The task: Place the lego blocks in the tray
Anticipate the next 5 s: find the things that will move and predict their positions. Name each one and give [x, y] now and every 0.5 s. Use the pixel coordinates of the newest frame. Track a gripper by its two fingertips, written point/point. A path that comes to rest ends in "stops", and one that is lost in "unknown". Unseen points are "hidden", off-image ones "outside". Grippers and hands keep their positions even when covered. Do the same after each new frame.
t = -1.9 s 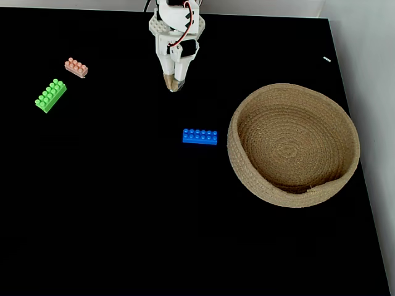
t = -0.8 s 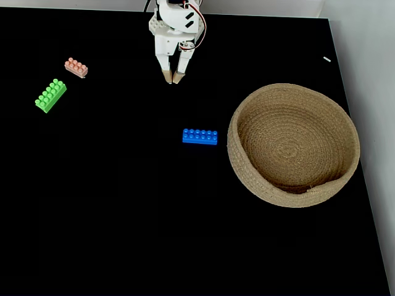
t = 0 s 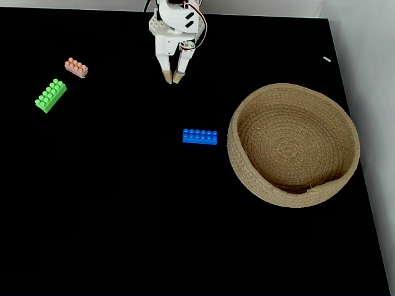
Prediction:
blue lego block: [200, 137] [200, 137] [200, 137] [200, 137] [200, 137] [200, 137] [200, 136] [200, 133] [197, 128] [224, 132] [273, 132]
white robot gripper: [170, 83]/[175, 83] [169, 87]/[175, 87] [167, 91]/[175, 92] [170, 104]/[181, 113] [173, 117]/[185, 136] [185, 121]/[190, 144] [189, 124]/[191, 147] [195, 124]/[197, 144] [196, 124]/[197, 138] [219, 129]/[231, 141] [265, 129]/[290, 132]

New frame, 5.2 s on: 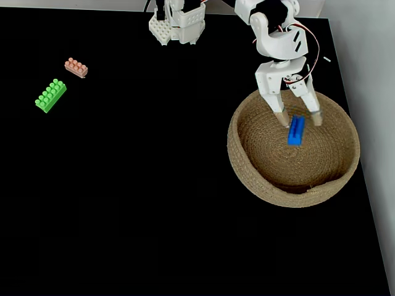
blue lego block: [296, 130] [289, 165] stops
pink lego block: [76, 68] [76, 68] [76, 68] [76, 68] [76, 68] [76, 68] [76, 68] [76, 68] [76, 66] [77, 64] [64, 75]
white robot gripper: [287, 126]/[318, 125] [234, 126]/[274, 131] [90, 102]/[90, 129] [78, 74]/[58, 99] [94, 66]/[78, 92] [92, 64]/[75, 89] [89, 61]/[72, 86] [86, 59]/[69, 82] [85, 59]/[71, 79] [83, 60]/[72, 75] [70, 69]/[60, 83]

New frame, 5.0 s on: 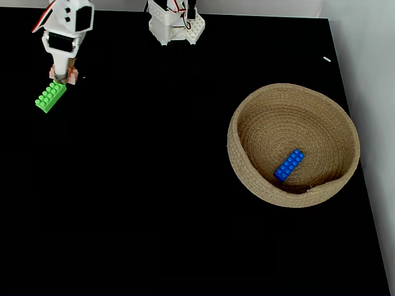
pink lego block: [64, 75] [177, 104] [265, 135] [272, 164] stops
green lego block: [51, 96] [51, 96] [51, 96] [51, 96] [51, 96] [51, 96] [51, 96] [51, 96] [51, 96] [39, 95] [79, 107]
white robot gripper: [70, 69]/[60, 83] [174, 102]/[183, 112] [263, 121]/[292, 122] [224, 124]/[261, 129] [124, 109]/[153, 127] [69, 84]/[103, 101] [53, 81]/[88, 97] [48, 83]/[82, 98] [43, 86]/[76, 100] [35, 91]/[49, 102] [75, 103]/[89, 115]

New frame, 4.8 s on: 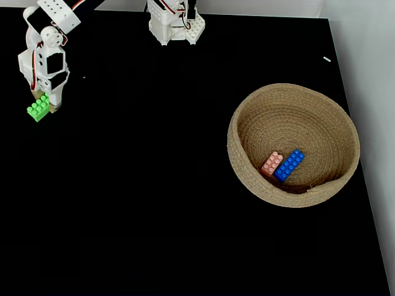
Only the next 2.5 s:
green lego block: [43, 104] [133, 112] [199, 124] [248, 138] [288, 150] [288, 150]
white robot gripper: [39, 100]/[53, 112] [129, 108]/[143, 120] [177, 109]/[191, 118] [200, 105]/[210, 109] [211, 100]/[219, 101] [180, 91]/[185, 92]

